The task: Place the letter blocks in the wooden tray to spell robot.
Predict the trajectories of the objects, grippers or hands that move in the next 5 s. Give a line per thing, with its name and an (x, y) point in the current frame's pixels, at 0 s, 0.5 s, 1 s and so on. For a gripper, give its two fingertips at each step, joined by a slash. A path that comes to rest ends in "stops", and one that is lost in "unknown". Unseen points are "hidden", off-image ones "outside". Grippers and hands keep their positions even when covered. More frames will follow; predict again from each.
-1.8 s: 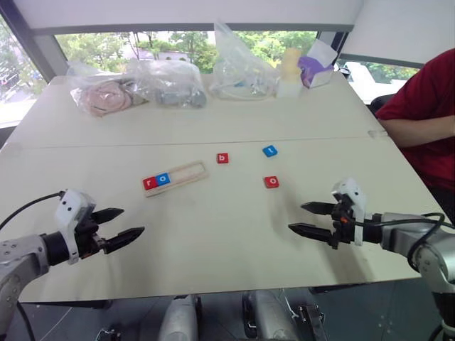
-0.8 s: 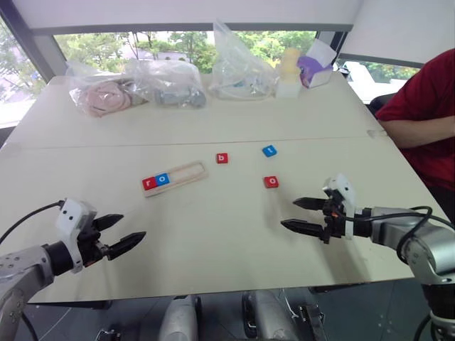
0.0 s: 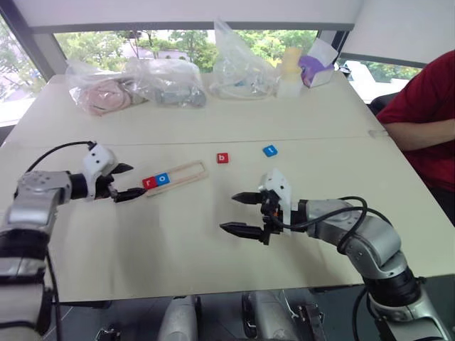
wooden tray: (175, 178) (177, 178) (190, 186) (211, 194) (227, 195) (230, 196) (230, 198) stops
red letter r block: (149, 183) (151, 183) (165, 188) (184, 193) (200, 194) (203, 194) (204, 194) (201, 195) stops
blue letter o block: (162, 179) (164, 179) (178, 186) (198, 192) (214, 193) (217, 194) (217, 195) (214, 195) stops
red letter b block: (223, 158) (225, 158) (225, 159) (225, 159) (225, 159) (222, 159) (223, 159) hidden (210, 161) (259, 139) (290, 186)
left gripper: (134, 168)/(147, 190) (151, 173)/(161, 195) (166, 179)/(171, 201) (187, 184)/(189, 207) (203, 185)/(205, 208) (200, 178)/(202, 203) (169, 156)/(181, 180) (146, 151)/(168, 172) (141, 153)/(166, 174) (196, 160)/(216, 186) (203, 166)/(220, 194)
right gripper: (231, 198)/(219, 225) (235, 199)/(222, 225) (261, 187)/(244, 209) (272, 182)/(254, 204) (272, 183)/(254, 204) (267, 181)/(249, 201) (244, 163)/(225, 175) (227, 155)/(202, 162) (216, 158)/(203, 166) (265, 136)/(254, 144) (297, 183)/(283, 188)

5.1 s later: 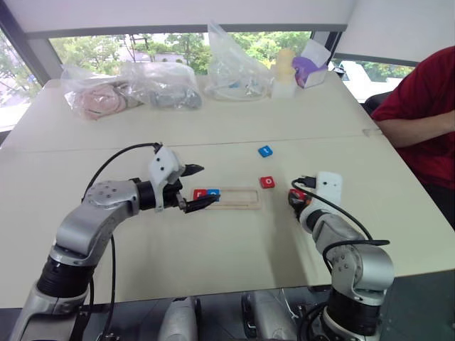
red letter b block: (296, 195) (299, 199) (299, 199) (299, 197) (250, 176) (229, 186) (228, 194) stops
left gripper: (205, 168)/(221, 195) (198, 184)/(209, 215) (191, 190)/(199, 224) (177, 191)/(185, 224) (162, 187)/(172, 216) (161, 189)/(173, 216) (161, 189)/(174, 216) (162, 189)/(175, 216) (167, 182)/(182, 208) (187, 174)/(202, 205) (189, 176)/(203, 205)
right gripper: (303, 193)/(289, 197) (308, 165)/(285, 181) (306, 182)/(295, 207) (299, 189)/(295, 205) (249, 169)/(245, 183) (228, 178)/(225, 193) (225, 186)/(224, 201) (226, 180)/(222, 205) (255, 149)/(242, 171) (287, 169)/(267, 181) (283, 176)/(261, 182)

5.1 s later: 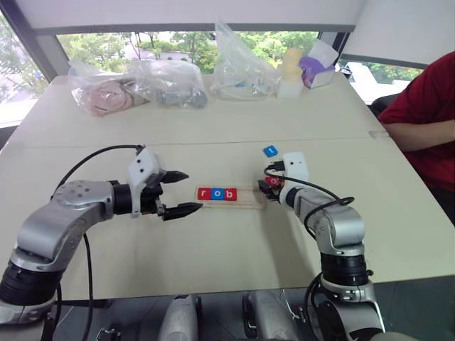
red letter o block: (272, 182) (279, 183) (296, 210) (297, 210) (298, 210) (279, 200) (251, 192) (245, 193) (244, 196) (244, 194) (243, 192)
left gripper: (189, 176)/(203, 205) (190, 177)/(205, 205) (205, 184)/(216, 215) (195, 192)/(203, 224) (184, 201)/(193, 233) (167, 196)/(178, 225) (162, 189)/(174, 217) (163, 188)/(176, 217) (164, 188)/(177, 217) (166, 188)/(179, 216) (168, 185)/(181, 213)
right gripper: (282, 178)/(259, 182) (287, 180)/(272, 183) (304, 205)/(280, 207) (311, 191)/(293, 211) (297, 195)/(292, 220) (278, 192)/(275, 209) (250, 185)/(247, 199) (243, 185)/(240, 200) (243, 178)/(240, 205) (244, 174)/(243, 202) (251, 161)/(246, 187)

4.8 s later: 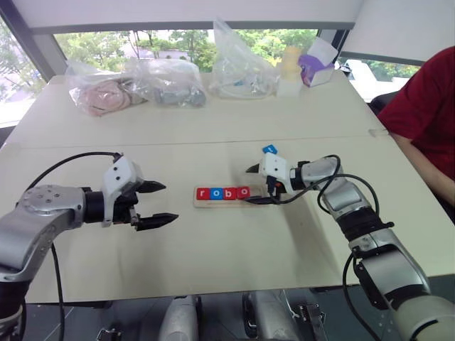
blue letter t block: (270, 150) (270, 150) (268, 150) (284, 154) (295, 172) (295, 184) (296, 196) (297, 196) (297, 196) (292, 195) (273, 191)
left gripper: (166, 187)/(179, 215) (170, 181)/(183, 210) (185, 151)/(202, 178) (196, 167)/(210, 196) (202, 178)/(213, 209) (198, 181)/(206, 214) (193, 185)/(198, 220) (188, 185)/(195, 218) (185, 187)/(193, 218) stops
right gripper: (245, 171)/(244, 200) (259, 146)/(248, 168) (272, 143)/(258, 156) (288, 148)/(276, 158) (302, 164)/(291, 175) (307, 169)/(297, 188) (313, 174)/(303, 201) (303, 181)/(298, 203) (298, 187)/(293, 204) (292, 188)/(289, 202) (272, 184)/(270, 198)

